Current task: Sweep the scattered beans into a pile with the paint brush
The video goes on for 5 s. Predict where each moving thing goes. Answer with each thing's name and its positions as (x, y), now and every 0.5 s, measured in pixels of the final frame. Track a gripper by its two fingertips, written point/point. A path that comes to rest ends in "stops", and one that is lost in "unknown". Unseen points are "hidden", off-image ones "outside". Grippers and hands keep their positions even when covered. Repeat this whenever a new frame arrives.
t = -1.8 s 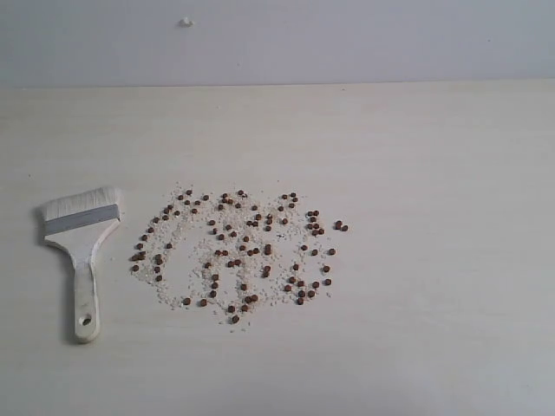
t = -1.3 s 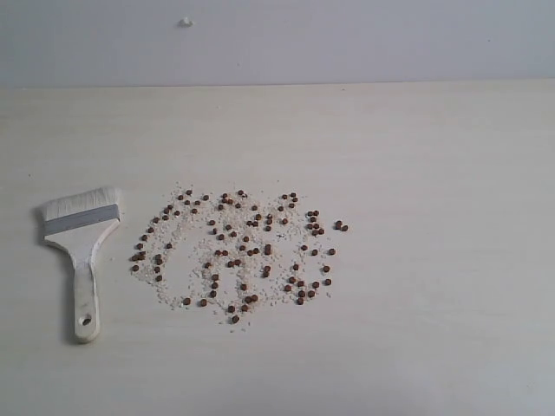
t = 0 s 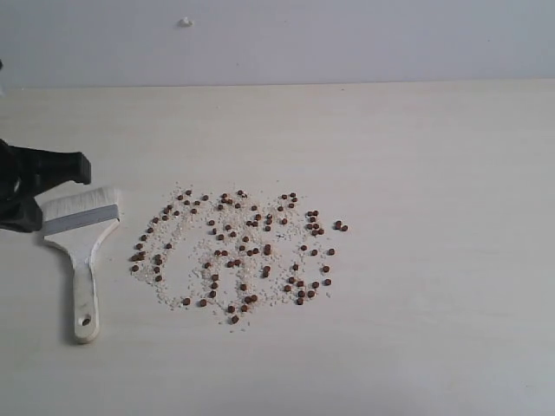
white paint brush: (83, 246) (83, 246) (83, 246) (83, 246) (83, 246) (84, 246) (85, 241) (82, 228) (85, 220) (91, 206) (93, 193)
robot's left gripper: (74, 231)/(74, 231) (76, 289)/(126, 280) (108, 288)/(155, 279) (104, 298)/(151, 289) (106, 296)/(153, 288) (109, 291)/(154, 282) (117, 287)/(144, 285) (107, 256)/(134, 257) (104, 246)/(131, 249) (111, 217)/(137, 222) (115, 197)/(140, 203)

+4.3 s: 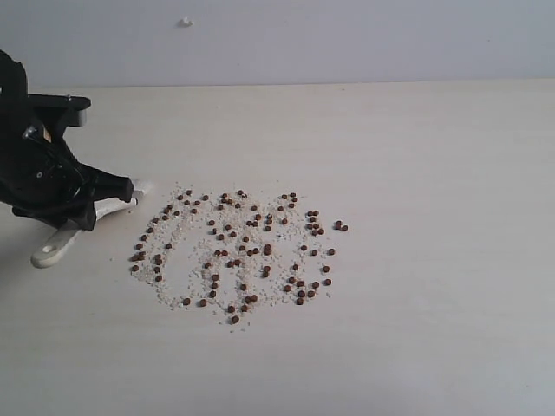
white paint brush: (89, 212) (93, 196) (95, 189) (96, 187) (100, 184) (116, 184) (124, 182) (130, 180) (136, 178) (126, 157) (138, 138)
robot's left gripper: (110, 228)/(136, 232) (113, 203)/(139, 208) (115, 192)/(140, 198) (105, 187)/(130, 193) (121, 188)/(145, 191) (138, 186)/(162, 189) (144, 187)/(168, 189) (152, 186)/(175, 188) (160, 169)/(180, 169) (103, 16)/(177, 14) outside
robot's right gripper: outside outside (353, 89)/(355, 88) (182, 202)/(189, 160) (157, 199)/(164, 160) (118, 204)/(128, 165) (123, 207)/(133, 171) (121, 193)/(130, 169) (125, 184)/(128, 169) (119, 167)/(122, 155) (117, 133)/(121, 127)

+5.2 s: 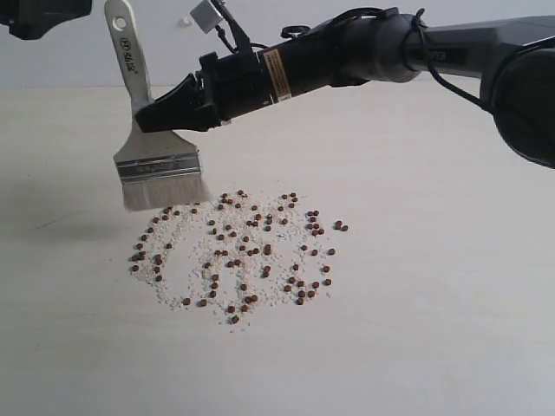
white paint brush: (152, 135) (148, 130) (136, 123) (130, 127) (129, 128) (130, 130) (129, 134) (155, 116) (186, 95) (212, 85) (297, 104)
robot's left gripper: outside/(150, 1) outside outside/(187, 8) outside/(180, 5) outside/(184, 1) outside (184, 14)/(189, 17) (172, 3)/(194, 17) outside (78, 75)/(78, 75) outside
robot's right gripper: (138, 123)/(141, 119) (134, 107)/(137, 103) (123, 108)/(126, 103) (113, 114)/(116, 109) (107, 112)/(114, 98) (89, 72)/(100, 60) (90, 66)/(97, 64) (91, 62)/(94, 61) (157, 24)/(162, 19) (150, 0)/outside outside

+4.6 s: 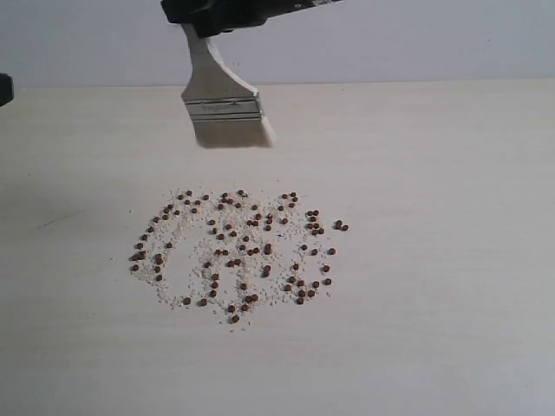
white paint brush: (217, 83) (317, 109) (416, 135) (471, 170) (439, 183) (446, 132) (495, 107) (456, 136) (354, 178) (294, 175) (261, 159)
robot's left gripper: (49, 88)/(49, 88) outside outside stops
robot's right gripper: (165, 5)/(171, 1) outside outside (446, 72)/(461, 68) (353, 144)/(362, 131) (363, 90)/(372, 75) (435, 7)/outside (455, 99)/(468, 96) (328, 134)/(336, 129) (270, 125)/(278, 121) (229, 126)/(238, 122)

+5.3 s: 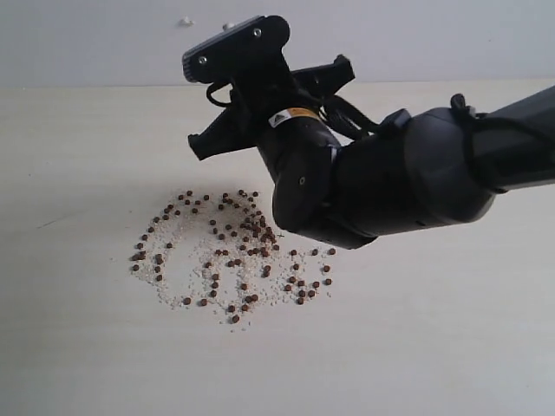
white paint brush: (265, 139) (325, 208) (287, 203) (233, 168) (139, 174) (117, 210) (131, 224) (178, 215) (180, 200) (141, 172) (133, 168)
brown beans and white grains: (226, 252) (226, 252) (217, 252) (215, 252) (215, 252) (215, 252) (217, 252) (222, 252) (227, 252) stops
robot's right gripper: (248, 79)/(257, 73) (311, 149)/(320, 145) (251, 149)/(261, 148) (248, 84)/(259, 83) (111, 115)/(121, 116) (123, 150)/(132, 153) (151, 165)/(160, 168) (190, 148)/(199, 150) (224, 140)/(234, 141) (154, 103)/(165, 105) (137, 101)/(146, 104)

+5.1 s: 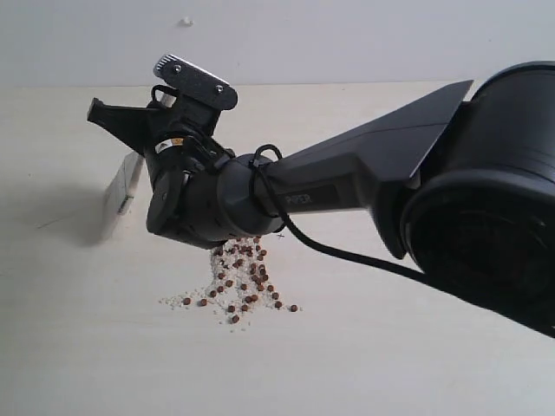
white paint brush: (133, 169) (169, 169) (198, 171) (174, 146) (197, 105) (247, 119) (287, 114) (289, 59) (281, 109) (262, 135) (242, 160)
brown beans and white grains: (228, 252) (230, 252) (240, 257) (240, 257) (240, 257) (240, 257) (240, 257) (240, 257) (240, 258) (241, 261) (241, 264)
robot's right gripper: (152, 105)/(161, 109) (199, 119)/(207, 122) (246, 114)/(254, 117) (159, 67)/(170, 67) (129, 77)/(138, 69) (200, 101)/(203, 93) (265, 66)/(267, 59) outside (261, 71)/(263, 66) (235, 90)/(236, 85) (183, 147)/(183, 142)

